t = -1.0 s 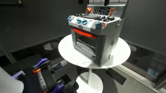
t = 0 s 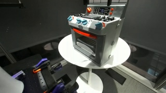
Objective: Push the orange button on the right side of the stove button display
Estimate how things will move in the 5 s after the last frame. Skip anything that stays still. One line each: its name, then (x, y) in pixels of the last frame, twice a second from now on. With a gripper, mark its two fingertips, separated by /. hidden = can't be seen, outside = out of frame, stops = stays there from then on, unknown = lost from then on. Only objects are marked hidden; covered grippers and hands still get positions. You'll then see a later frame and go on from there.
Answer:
black robot gripper: (85, 5)/(109, 5) (96, 2)/(117, 1) (102, 4)/(121, 2) (105, 5)/(122, 5) (108, 8)/(122, 8) (110, 9)/(123, 10) (111, 10)/(123, 10) (111, 10)/(123, 11) (111, 10)/(124, 11) (111, 10)/(124, 11) (106, 11)/(121, 11)

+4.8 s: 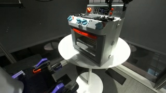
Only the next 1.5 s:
black robot gripper: (110, 10)/(124, 11) (100, 12)/(117, 11) (92, 6)/(110, 6) outside

